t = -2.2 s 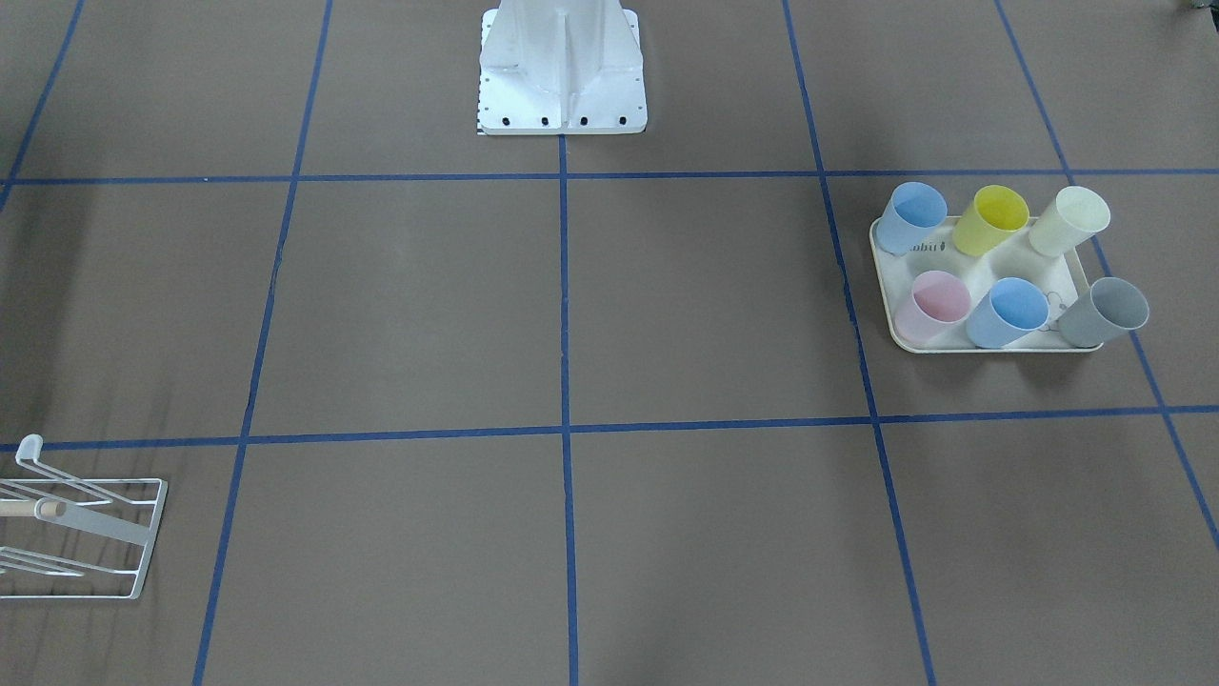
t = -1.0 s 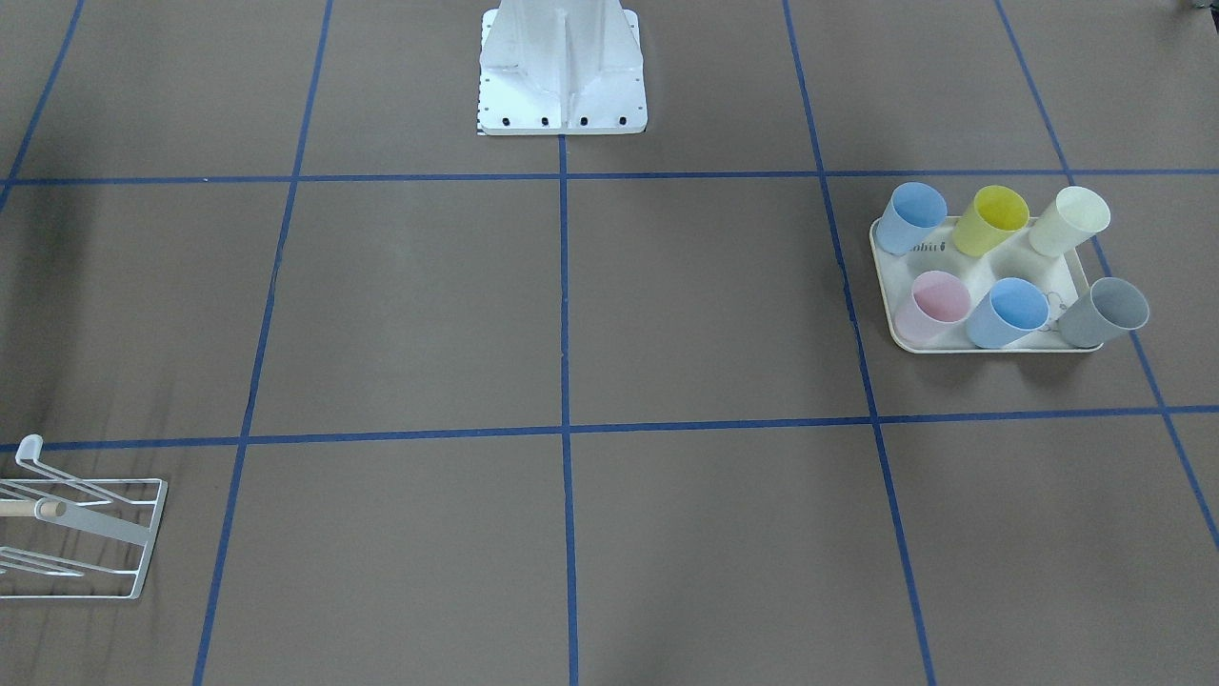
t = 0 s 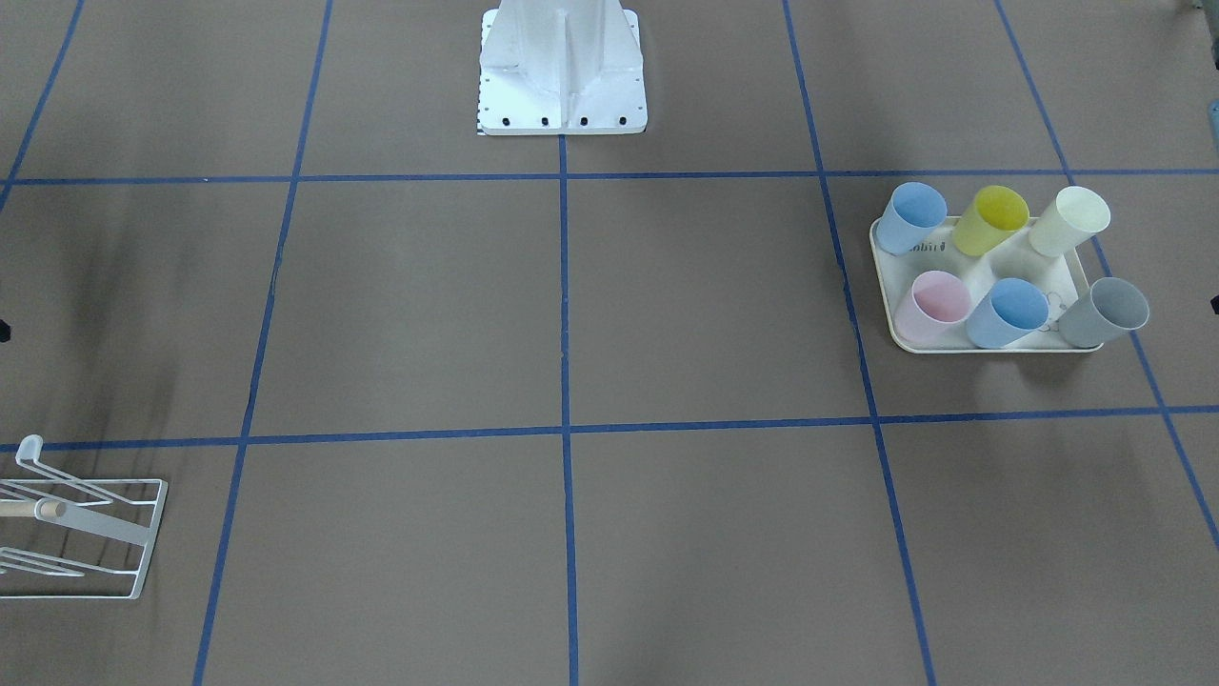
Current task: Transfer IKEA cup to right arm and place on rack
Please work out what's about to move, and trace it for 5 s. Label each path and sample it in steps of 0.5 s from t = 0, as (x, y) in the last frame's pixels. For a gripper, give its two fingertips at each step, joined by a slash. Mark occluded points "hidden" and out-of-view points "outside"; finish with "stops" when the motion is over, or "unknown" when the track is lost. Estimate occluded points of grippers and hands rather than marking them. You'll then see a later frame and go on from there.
grey plastic cup: (1103, 313) (1103, 313) (1103, 313) (1104, 313) (1104, 314) (1129, 328) (1172, 353) (1078, 335) (972, 315) (874, 291) (787, 262)
robot's left gripper: outside/(1198, 311) (1192, 313)/(1133, 311) (1158, 316)/(1122, 315) (1141, 317)/(1132, 317) (1136, 317)/(1135, 317) (1172, 321)/(1170, 321) outside (1206, 356)/(1206, 357) (1017, 309)/(1016, 309) (880, 272)/(879, 273) (810, 251)/(808, 252)
robot's right gripper: (58, 340)/outside (136, 338)/(50, 385) (156, 337)/(73, 384) (160, 336)/(78, 383) (177, 336)/(95, 387) (210, 343)/(129, 398) (317, 338)/(245, 405) (418, 340)/(354, 409) (495, 318)/(444, 383) (579, 269)/(536, 332) (649, 236)/(611, 295)

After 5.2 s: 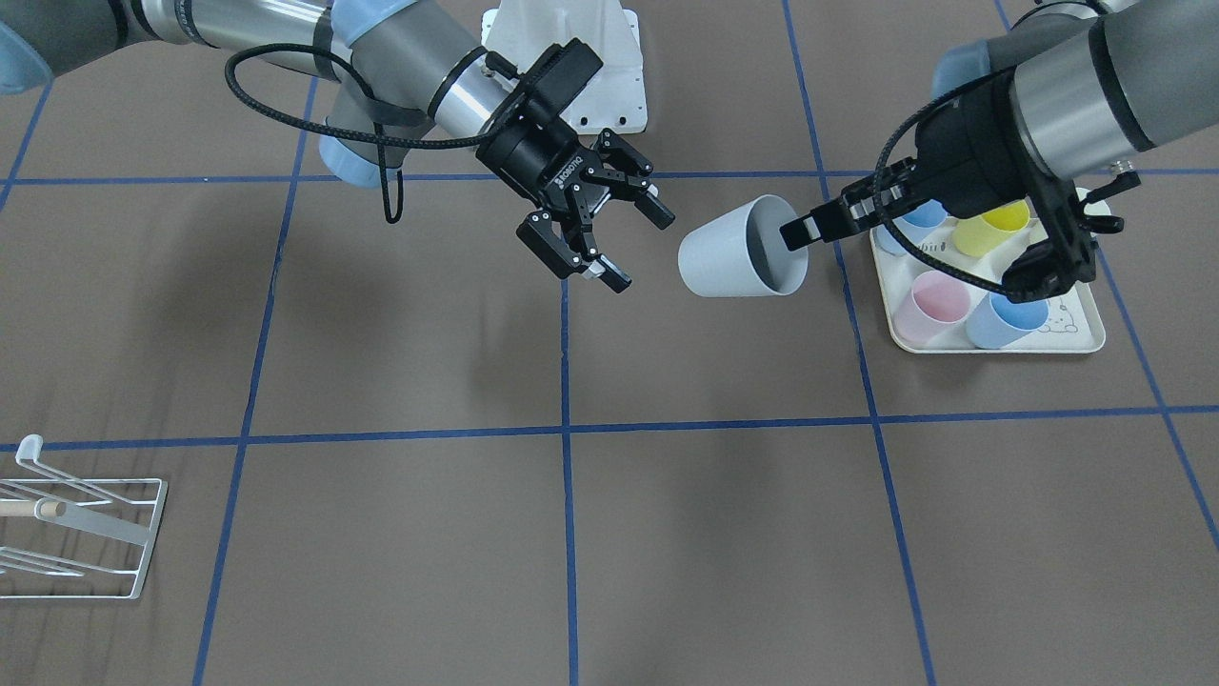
grey plastic cup: (743, 248) (725, 238) (707, 229) (698, 223) (693, 219) (687, 215) stops
robot's left gripper: (782, 243)/(781, 243) (762, 235)/(761, 236) (743, 224)/(741, 225) (730, 217)/(729, 218) (727, 214)/(725, 215) stops
robot's right gripper: (667, 226)/(627, 285) (688, 212)/(644, 268) (687, 215)/(640, 271) (683, 220)/(641, 270) (684, 222)/(644, 269) (685, 224)/(646, 269) (683, 226)/(646, 268) (682, 225)/(646, 267) (687, 216)/(652, 258) (690, 210)/(656, 252) (684, 219)/(652, 256)

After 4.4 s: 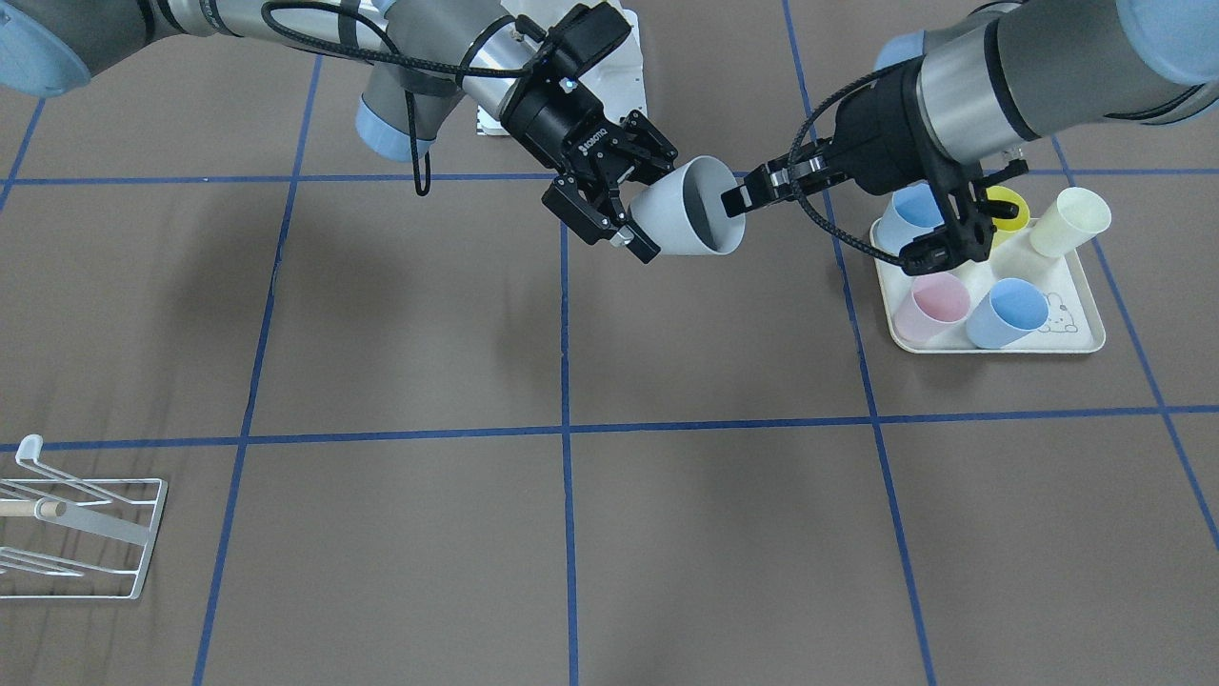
grey plastic cup: (688, 210) (685, 211) (683, 212) (680, 213) (631, 246) (581, 280) (435, 312) (184, 342) hidden hidden hidden
robot's left gripper: (721, 209)/(720, 209) (721, 209)/(719, 209) (721, 209)/(720, 209) (744, 201)/(703, 213) (776, 203)/(715, 219) (819, 276)/(759, 286) (930, 338)/(867, 338) (1023, 354)/(958, 350) stops
robot's right gripper: (692, 210)/(657, 252) (685, 218)/(653, 256) (683, 219)/(650, 256) (679, 221)/(646, 258) (653, 245)/(619, 281) (573, 285)/(529, 315) (425, 335)/(372, 363) (181, 356)/(123, 384) outside outside outside

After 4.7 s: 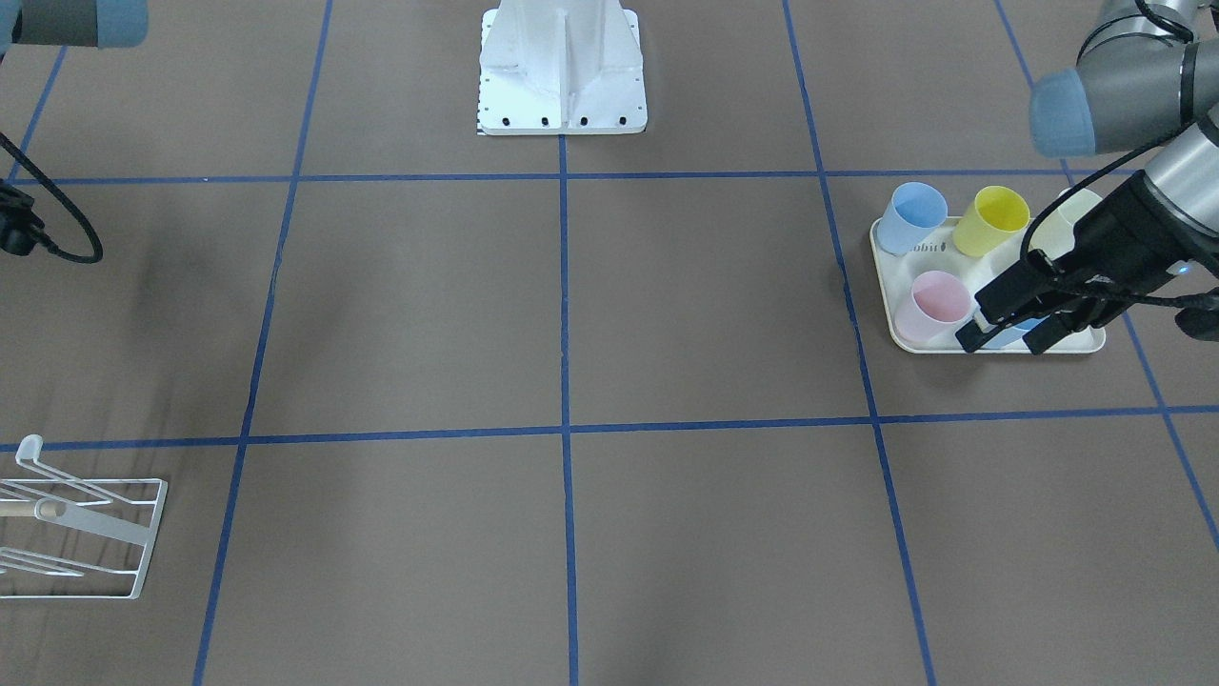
grey plastic cup: hidden hidden hidden hidden hidden (0, 452) (2, 458) (3, 464) (6, 468) stops

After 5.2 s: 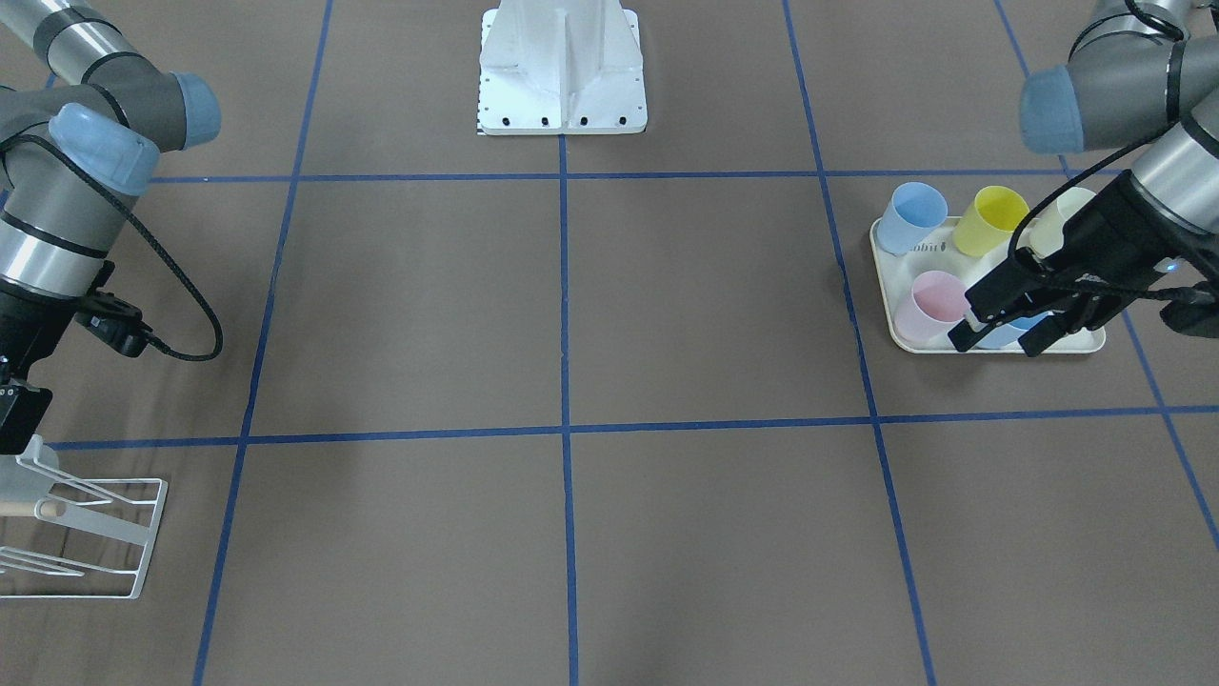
light blue plastic cup: (1008, 313) (1008, 313) (1008, 313) (1008, 313) (1008, 313) (1008, 313) (999, 309) (996, 310) (1017, 323) (1037, 336) (940, 299)
robot's left gripper: (1017, 355)/(951, 350) (1099, 336)/(1022, 316) (1170, 321)/(1089, 304) (1186, 302)/(1106, 292) (1118, 305)/(1045, 301) (1095, 317)/(1028, 314) (1032, 316)/(1018, 315) (1036, 308)/(1034, 308) (1108, 326)/(1106, 326) (1082, 333)/(1080, 334) (979, 291)/(978, 291)
robot's right gripper: outside (9, 421)/outside (172, 387)/(93, 425) (308, 351)/(214, 390) (376, 320)/(285, 359) (392, 312)/(304, 350) (395, 311)/(307, 349) (397, 310)/(310, 349) (420, 311)/(336, 356) (447, 320)/(365, 368) (561, 309)/(492, 370)

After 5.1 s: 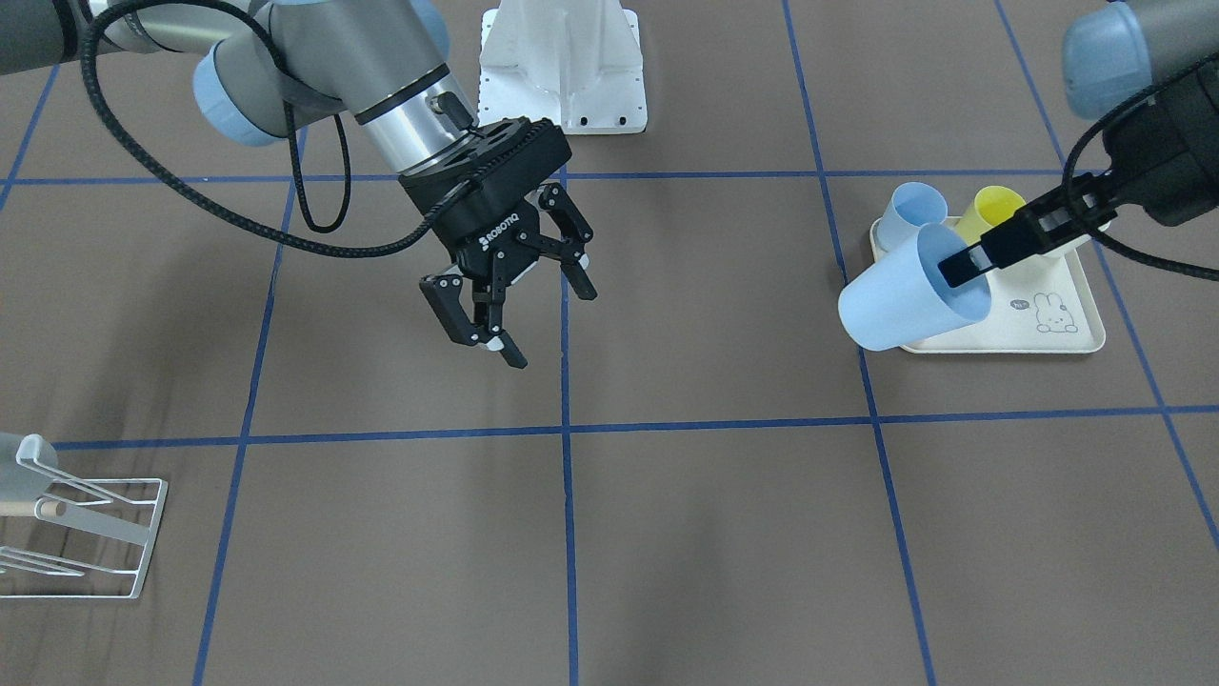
light blue plastic cup: (914, 290) (832, 253) (786, 236) (755, 226) (733, 222) (712, 217) (701, 216) (692, 214) (688, 212) (680, 215) (662, 224)
robot's left gripper: (953, 282)/(951, 283) (864, 249)/(863, 250) (796, 221)/(794, 222) (770, 215)/(769, 216) (752, 210)/(751, 211) (732, 214)/(730, 215) (722, 212)/(721, 213) (716, 209)/(715, 210) (713, 207)/(711, 208) (712, 206)/(710, 207) (714, 200)/(693, 205)
robot's right gripper: (582, 302)/(518, 363) (653, 270)/(603, 334) (681, 240)/(630, 302) (690, 222)/(639, 284) (691, 218)/(644, 277) (694, 213)/(648, 271) (694, 219)/(652, 270) (692, 224)/(653, 272) (691, 227)/(654, 271) (689, 229)/(656, 269) (683, 233)/(650, 273)

